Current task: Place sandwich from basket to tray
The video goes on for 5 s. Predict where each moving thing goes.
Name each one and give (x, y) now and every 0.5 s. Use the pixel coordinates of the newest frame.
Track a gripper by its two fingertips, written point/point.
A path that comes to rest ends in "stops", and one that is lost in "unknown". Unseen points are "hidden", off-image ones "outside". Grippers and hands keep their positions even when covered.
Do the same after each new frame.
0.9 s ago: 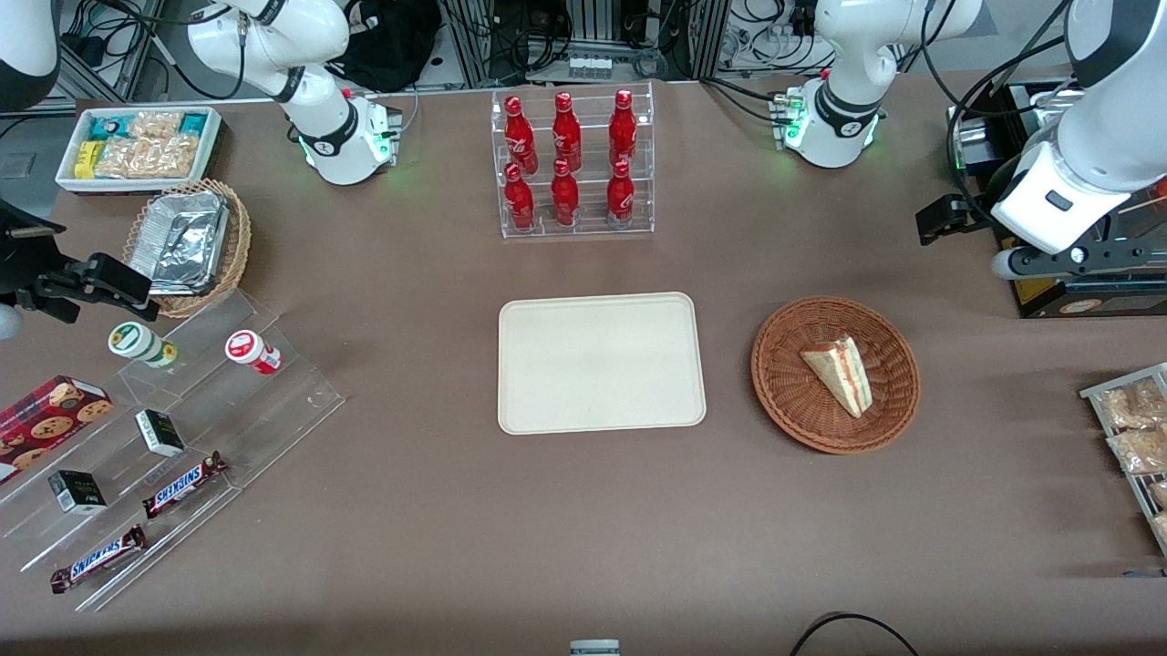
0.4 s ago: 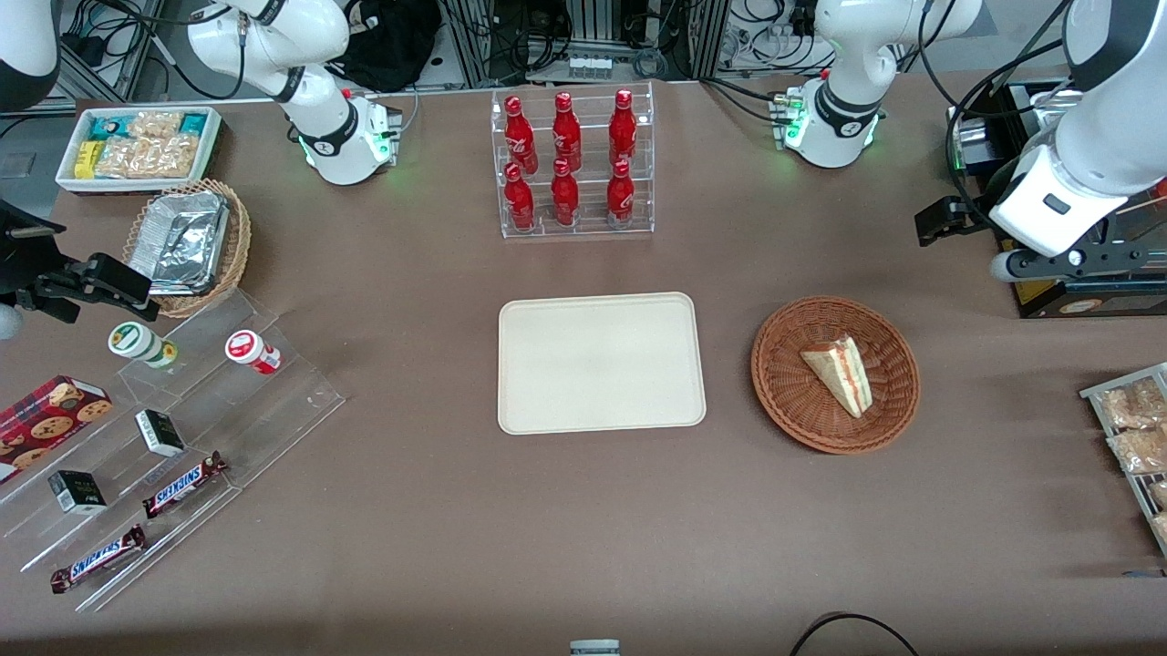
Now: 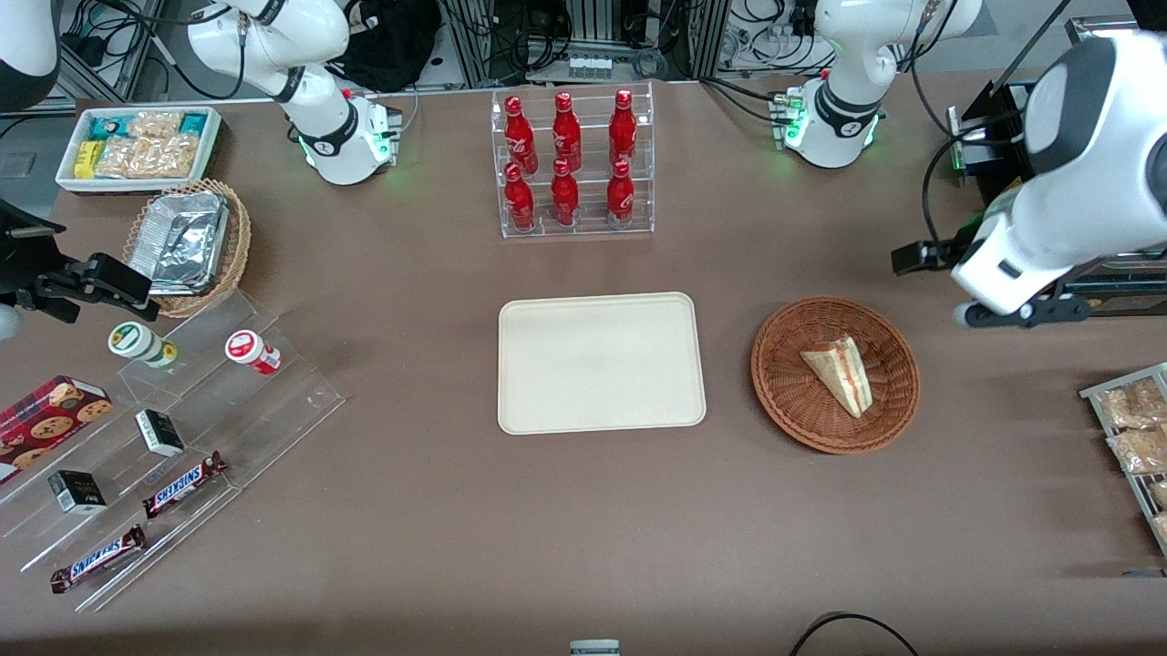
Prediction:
triangular sandwich: (839, 374) (839, 374) (839, 374) (839, 374) (839, 374) (839, 374) (840, 369) (838, 356) (770, 362) (686, 367) (629, 371)
gripper: (901, 268)/(968, 263) (868, 314)/(928, 309) (847, 340)/(900, 330) (827, 350)/(870, 327) (827, 364)/(862, 333) (822, 372)/(854, 342) (831, 360)/(843, 349) (847, 336)/(855, 331) (766, 331)/(774, 329) (685, 337)/(693, 336) (622, 341)/(629, 340)

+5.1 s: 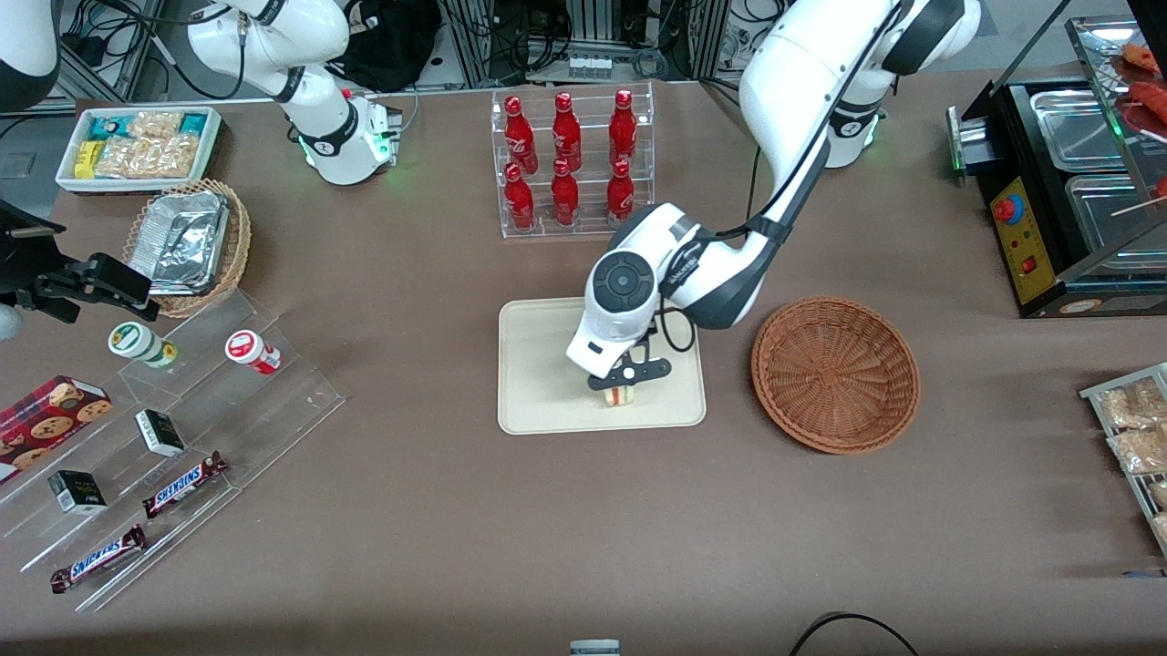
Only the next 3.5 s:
gripper: (611, 345)/(618, 344) (594, 347)/(601, 345) (570, 351)/(607, 343) (605, 335)/(658, 321) (709, 370)/(763, 348) (805, 356)/(865, 340) (868, 296)/(935, 289) (925, 248)/(998, 248)

